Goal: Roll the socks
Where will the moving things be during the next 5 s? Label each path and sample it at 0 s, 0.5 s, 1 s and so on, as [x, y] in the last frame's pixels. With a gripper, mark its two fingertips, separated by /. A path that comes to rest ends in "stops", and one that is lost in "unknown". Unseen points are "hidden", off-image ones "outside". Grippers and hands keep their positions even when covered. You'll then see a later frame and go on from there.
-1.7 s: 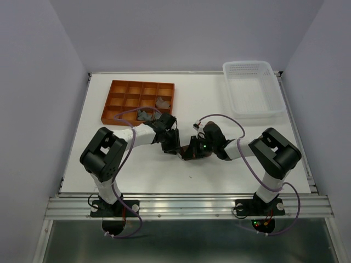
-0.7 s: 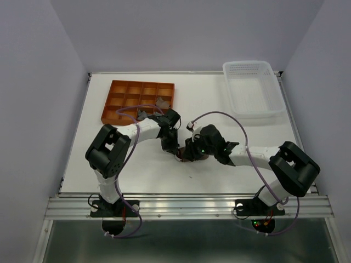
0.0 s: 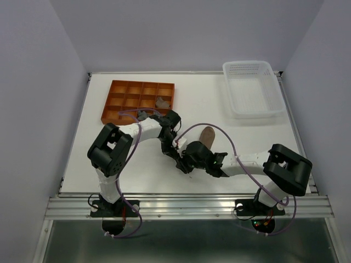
brown sock with striped cuff: [199, 148] [199, 148] [199, 148] [202, 147] [207, 148] [210, 148] [212, 150] [214, 152] [211, 152] [204, 147] [196, 136]
robot's left gripper: [177, 158]/[177, 158] [177, 159]/[177, 159] [177, 158]/[178, 158] [172, 141]/[177, 139] [174, 133]/[179, 131] [182, 146]/[187, 145] [185, 152]/[191, 151] [191, 151]/[193, 150] [190, 149]/[190, 149] [184, 148]/[184, 148] [181, 149]/[181, 149]
robot's right gripper: [176, 165]/[179, 162] [174, 163]/[177, 160] [179, 159]/[179, 159] [182, 153]/[182, 153] [189, 154]/[189, 154] [193, 155]/[193, 155] [193, 154]/[193, 154] [192, 155]/[192, 155] [191, 152]/[197, 151] [207, 156]/[209, 156] [205, 138]/[205, 138]

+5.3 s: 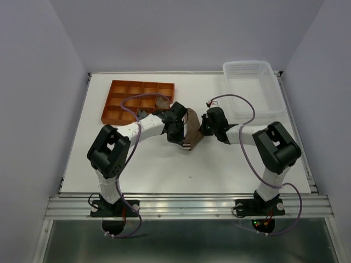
brown sock with striped cuff: [193, 129] [193, 134] [194, 135] [194, 135] [195, 135] [194, 136] [195, 134] [196, 132] [198, 132] [200, 133] [200, 134]
robot's left gripper: [182, 144]/[182, 144] [181, 147]/[181, 147] [182, 148]/[182, 148] [182, 148]/[182, 148] [181, 149]/[183, 148] [171, 141]/[175, 139] [169, 140]/[176, 138] [176, 142]/[183, 141] [181, 143]/[188, 141] [188, 142]/[188, 142] [186, 143]/[186, 143]
robot's right gripper: [201, 129]/[201, 129] [194, 134]/[198, 131] [182, 156]/[186, 151] [181, 157]/[185, 151] [186, 152]/[186, 152] [183, 154]/[183, 154] [187, 147]/[187, 147] [189, 147]/[189, 147] [190, 147]/[190, 147] [191, 147]/[191, 147] [187, 144]/[191, 142]

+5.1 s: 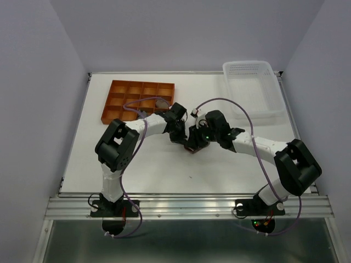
robot's left gripper: [185, 144]/[185, 144] [184, 146]/[184, 146] [183, 146]/[183, 146] [177, 142]/[182, 141] [175, 134]/[180, 132] [176, 136]/[183, 134] [181, 143]/[187, 141] [184, 144]/[189, 143] [186, 141]/[189, 140] stops
robot's right gripper: [185, 146]/[189, 143] [182, 153]/[186, 148] [185, 154]/[189, 150] [185, 151]/[185, 151] [186, 149]/[186, 149] [188, 146]/[188, 146] [189, 147]/[189, 147] [190, 146]/[190, 146] [190, 142]/[193, 142] [186, 145]/[191, 141] [187, 149]/[192, 145]

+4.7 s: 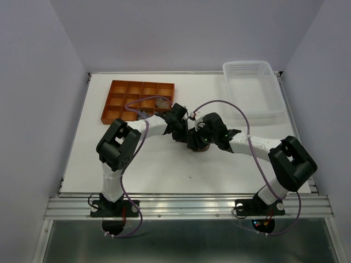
robot's left gripper: [187, 141]/[190, 141] [187, 142]/[191, 142] [182, 137]/[187, 136] [177, 137]/[182, 136] [180, 140]/[185, 139] [184, 144]/[189, 142] [186, 146]/[190, 145] stops
robot's right gripper: [187, 146]/[191, 143] [188, 150]/[193, 146] [192, 147]/[192, 147] [189, 149]/[189, 149] [190, 149]/[190, 149] [191, 151]/[191, 151] [191, 151]/[193, 152] [195, 142]/[200, 141] [192, 152]/[197, 149] stops

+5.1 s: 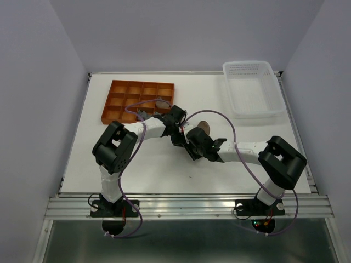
brown sock with striped cuff: [199, 140] [197, 141] [192, 144] [191, 143] [191, 143] [191, 143] [191, 144] [191, 144] [192, 143] [193, 140] [190, 142]
robot's left gripper: [186, 146]/[191, 146] [181, 138]/[185, 137] [171, 135]/[176, 134] [172, 137]/[176, 136] [177, 144]/[181, 142] [179, 143]/[184, 142] [179, 143]/[183, 142] [179, 143]/[183, 142] [179, 143]/[183, 142] [174, 137]/[180, 135] [168, 134]/[173, 132]
robot's right gripper: [191, 152]/[194, 149] [188, 150]/[188, 150] [183, 150]/[183, 150] [184, 149]/[184, 149] [185, 148]/[185, 148] [186, 148]/[186, 148] [187, 140]/[192, 139] [181, 150]/[186, 147] [181, 152]/[186, 148] [184, 147]/[185, 147] [180, 149]/[180, 149]

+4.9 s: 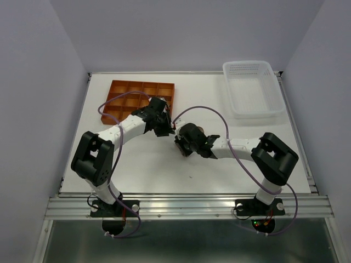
brown sock with striped cuff: [191, 141] [186, 146] [186, 146] [186, 146] [188, 145] [187, 146] [184, 148] [181, 150] [179, 151] [179, 149] [180, 149]
robot's left gripper: [169, 134]/[174, 132] [163, 138]/[169, 136] [166, 145]/[171, 143] [171, 148]/[177, 146] [175, 145]/[181, 143] [180, 145]/[184, 143] [180, 144]/[180, 144] [172, 148]/[172, 148] [169, 150]/[169, 150] stops
robot's right gripper: [181, 148]/[181, 148] [179, 151]/[179, 151] [179, 151]/[179, 151] [183, 150]/[183, 150] [183, 150]/[183, 150] [183, 150]/[183, 150] [184, 148]/[186, 148] [177, 153]/[182, 149] [173, 158]/[178, 151] [169, 158]/[174, 151] [174, 156]/[175, 155]

